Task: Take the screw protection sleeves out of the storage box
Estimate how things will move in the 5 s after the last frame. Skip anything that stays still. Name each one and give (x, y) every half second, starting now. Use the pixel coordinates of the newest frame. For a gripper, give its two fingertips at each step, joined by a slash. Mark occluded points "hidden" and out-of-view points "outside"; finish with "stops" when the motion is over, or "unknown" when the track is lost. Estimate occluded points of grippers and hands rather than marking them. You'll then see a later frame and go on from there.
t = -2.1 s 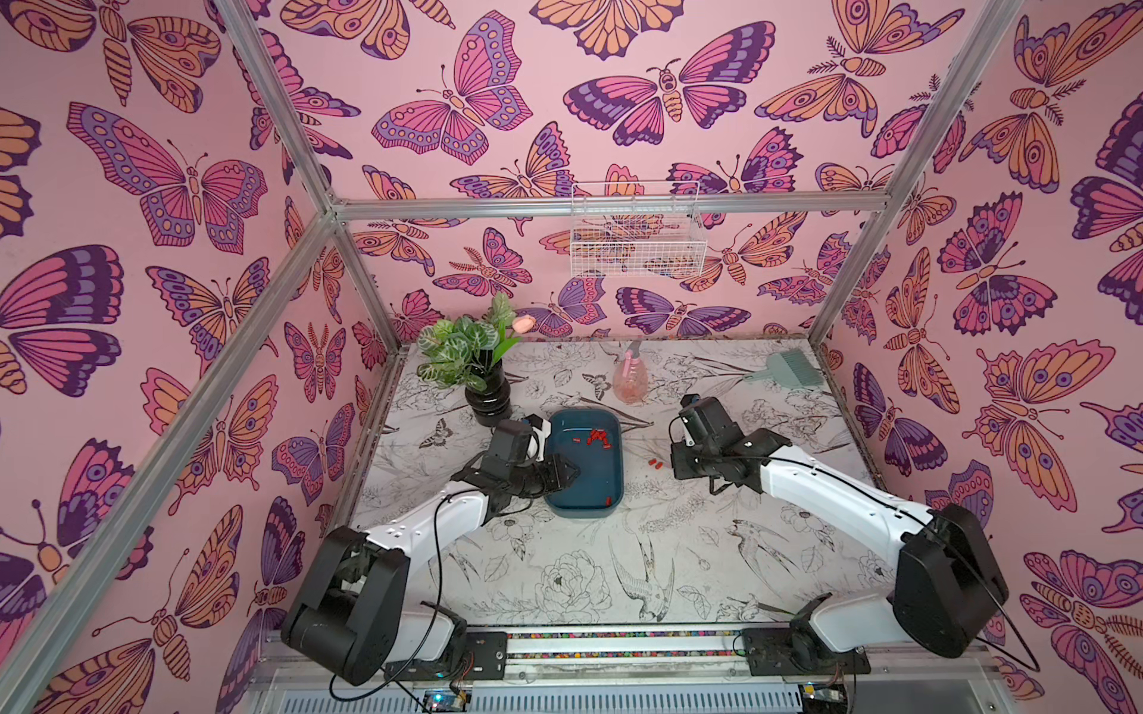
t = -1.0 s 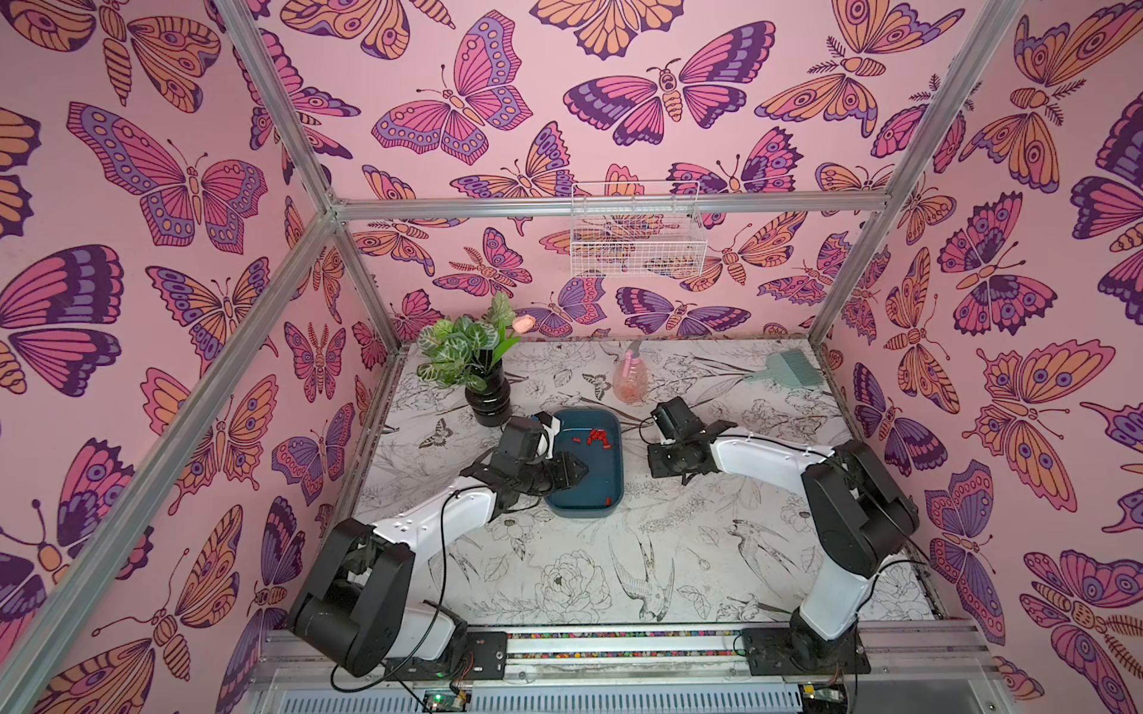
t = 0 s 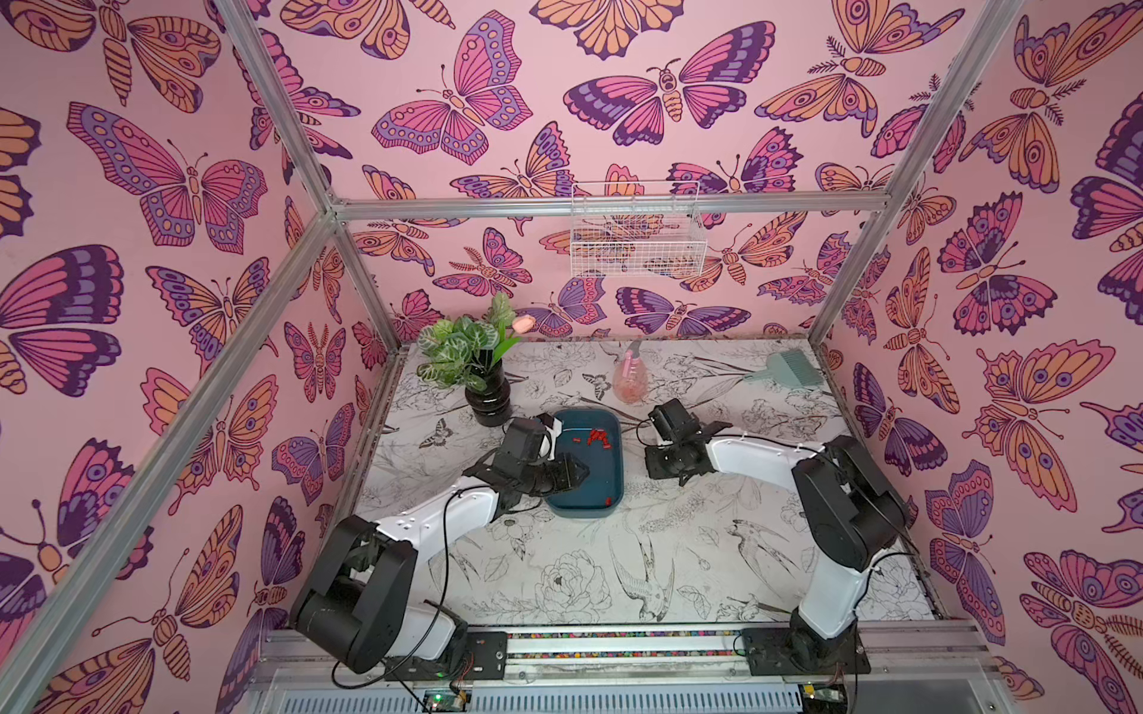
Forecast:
robot's left gripper: (575, 475)/(588, 471) (576, 463)/(590, 459) (580, 440)/(593, 438) (576, 438)/(591, 437) (571, 433)/(586, 434) (570, 440)/(584, 442) (573, 438)/(586, 439) (575, 439)/(585, 440) (576, 439)/(584, 439) (587, 427)/(595, 428) (612, 436)/(621, 437)
robot's right gripper: (652, 467)/(660, 466) (657, 449)/(670, 448) (682, 435)/(697, 434) (719, 443)/(735, 443) (732, 448)/(747, 449) stops

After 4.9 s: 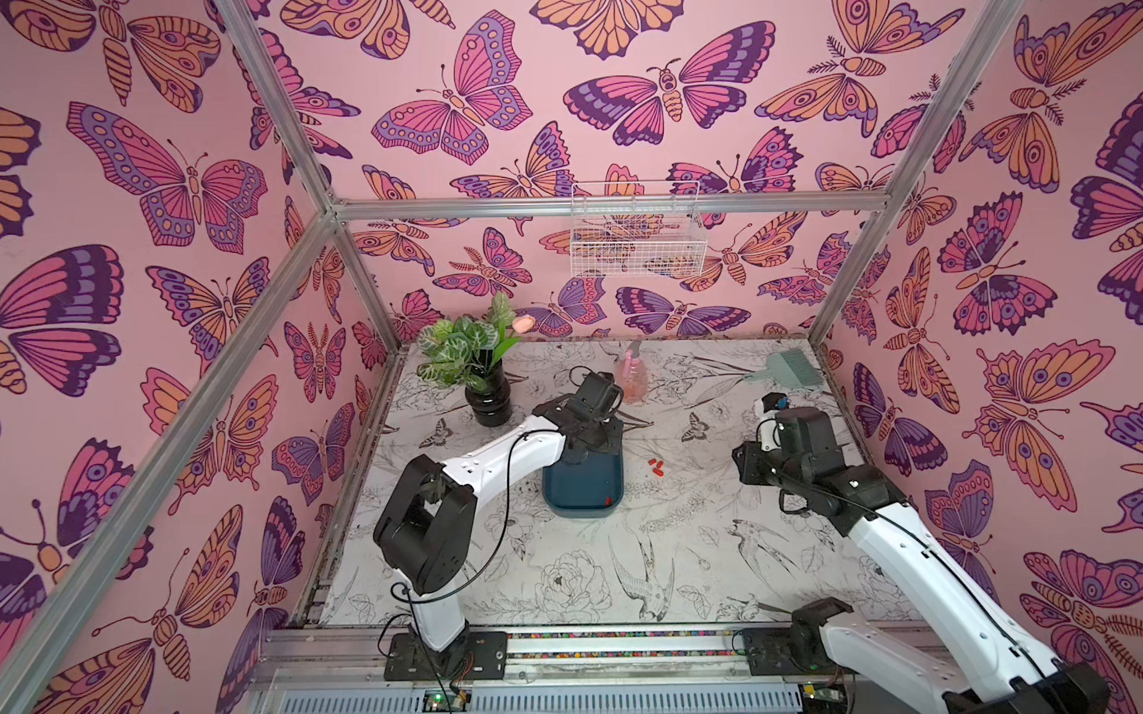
robot's left gripper: (605, 435)/(613, 437) (637, 434)/(646, 436) (646, 448)/(655, 451) (645, 459)/(653, 462) (642, 465)/(651, 468) (641, 464)/(654, 469) (653, 435)/(671, 442) (590, 433)/(611, 439) (522, 469)/(542, 466) (538, 482)/(556, 478) (545, 480)/(563, 477)
robot's right gripper: (733, 454)/(745, 454) (736, 456)/(748, 457) (736, 459)/(748, 460) (735, 459)/(748, 460) (734, 462)/(747, 463) (735, 463)/(747, 464) (733, 464)/(746, 465) (700, 453)/(714, 454) (620, 420)/(634, 418) (585, 426)/(598, 423) (586, 436)/(599, 435)

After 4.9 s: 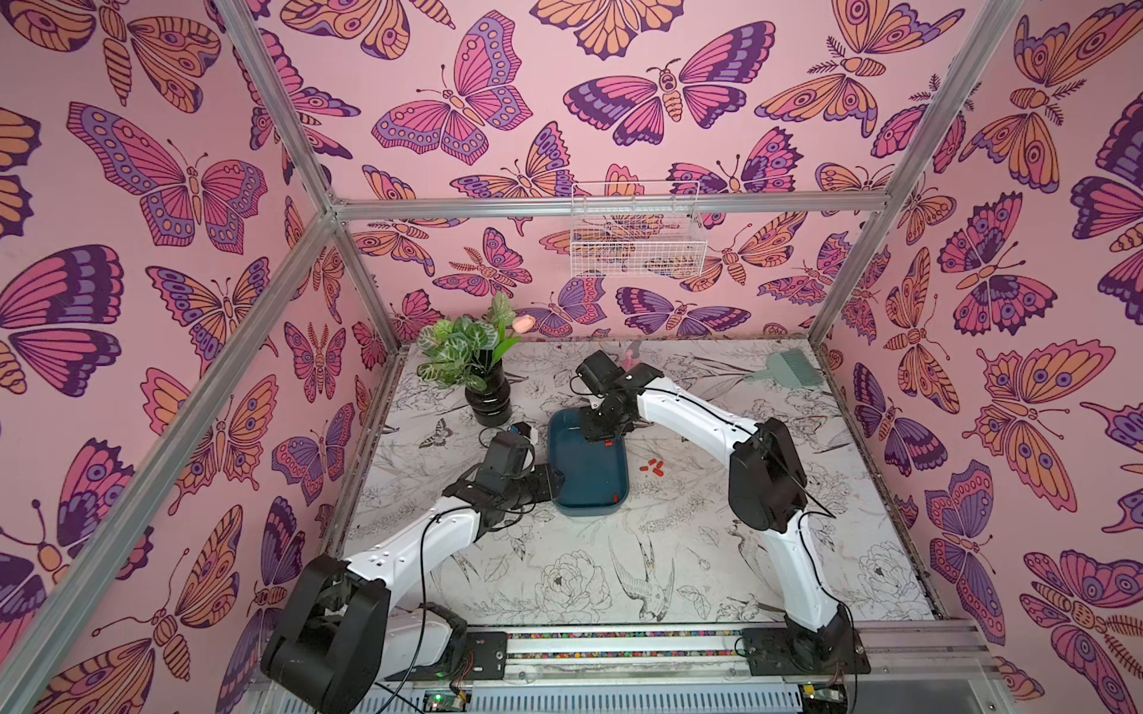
robot's right gripper: (585, 436)/(599, 434) (587, 446)/(598, 444) (584, 445)/(594, 444) (582, 440)/(592, 439) (585, 438)/(590, 438) (586, 438)/(589, 438) (585, 428)/(588, 428) (599, 422)/(602, 422) (635, 428)/(639, 428) (667, 449)/(671, 449) (666, 458)/(670, 458)

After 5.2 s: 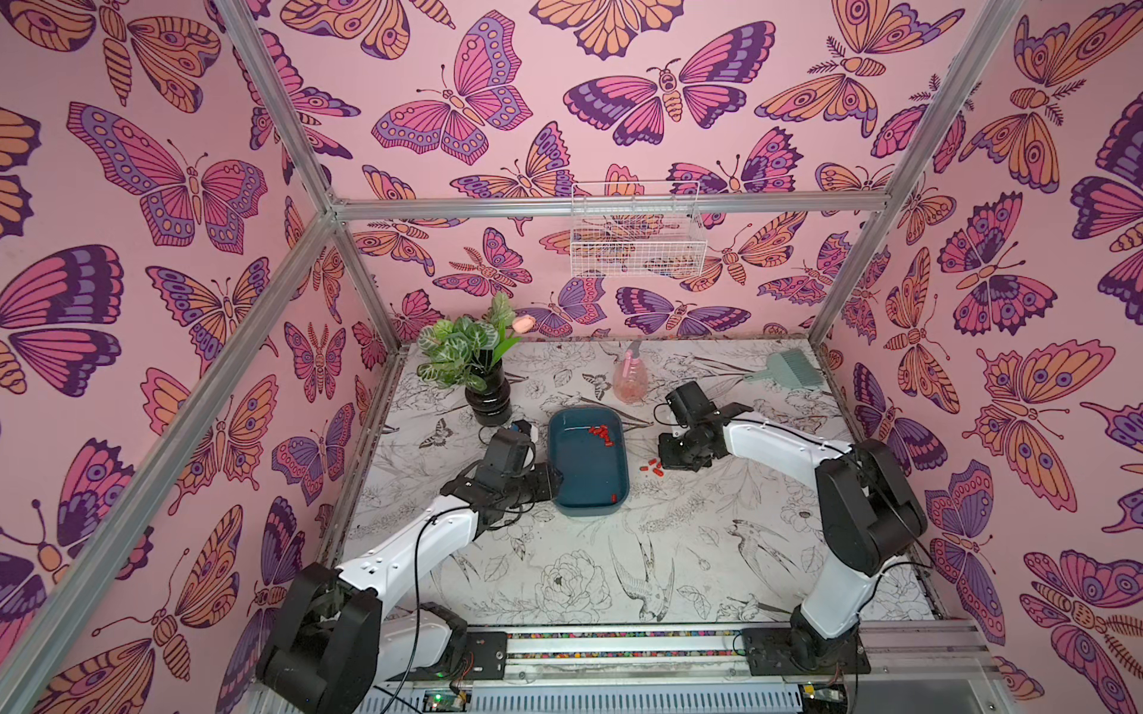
robot's left gripper: (544, 480)/(561, 477) (544, 480)/(562, 477) (545, 481)/(563, 478) (555, 470)/(573, 468) (579, 447)/(595, 446) (586, 440)/(599, 441) (584, 438)/(594, 439) (583, 432)/(593, 433) (584, 430)/(594, 430) (586, 427)/(600, 427) (590, 424)/(602, 424)
robot's right gripper: (664, 462)/(668, 462) (663, 469)/(667, 469) (662, 469)/(671, 470) (668, 454)/(681, 455) (683, 448)/(697, 448) (696, 454)/(710, 455) (701, 464)/(715, 464) stops

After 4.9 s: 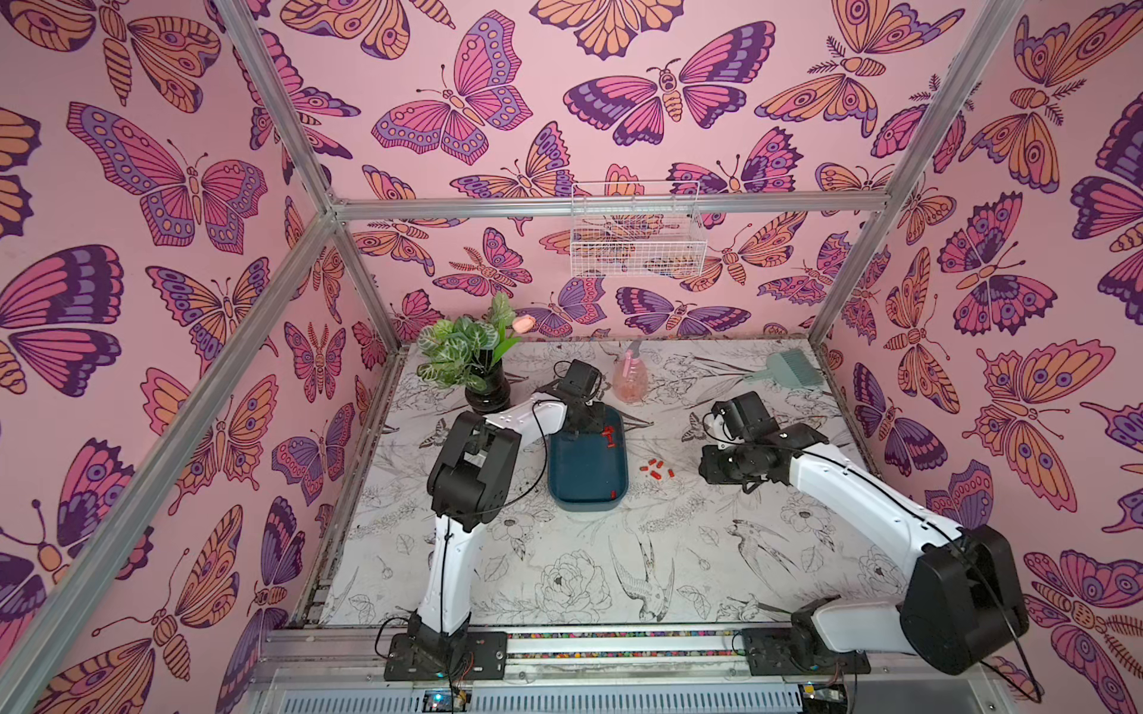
robot's left gripper: (590, 424)/(602, 424) (592, 425)/(601, 425) (596, 427)/(600, 427) (598, 427)/(599, 427) (599, 415)/(600, 415) (598, 415)/(599, 415) (622, 430)/(623, 430) (654, 450)/(655, 450) (669, 464)/(670, 465) stops
robot's right gripper: (700, 471)/(712, 472) (700, 472)/(712, 472) (701, 472)/(713, 472) (702, 472)/(713, 472) (702, 472)/(713, 472) (702, 474)/(714, 474) (711, 472)/(723, 472) (722, 467)/(733, 467) stops

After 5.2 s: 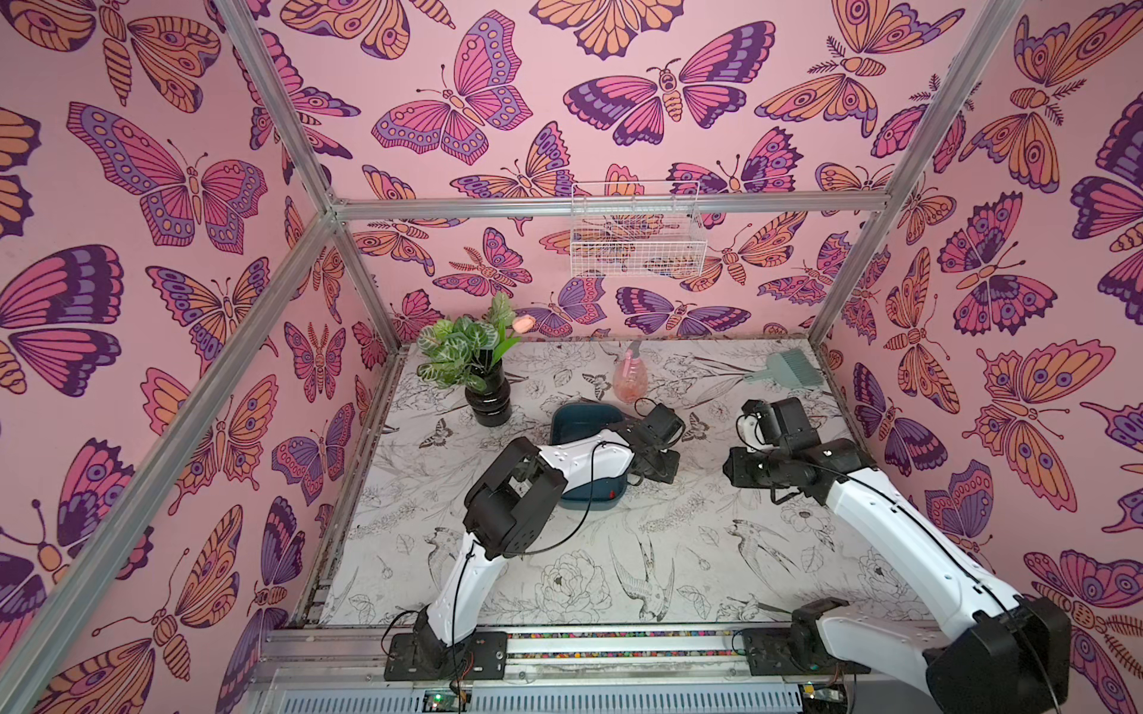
robot's left gripper: (665, 470)/(666, 470) (662, 468)/(664, 468) (659, 465)/(666, 468) (656, 442)/(668, 445) (572, 448)/(586, 449) (524, 469)/(536, 467) (533, 485)/(544, 482) (545, 487)/(555, 485) stops
robot's right gripper: (724, 470)/(736, 470) (724, 471)/(736, 472) (724, 472)/(736, 472) (723, 472)/(734, 473) (708, 462)/(719, 463) (655, 442)/(665, 441) (616, 425)/(628, 423) (600, 441)/(612, 436) (602, 448)/(612, 443) stops

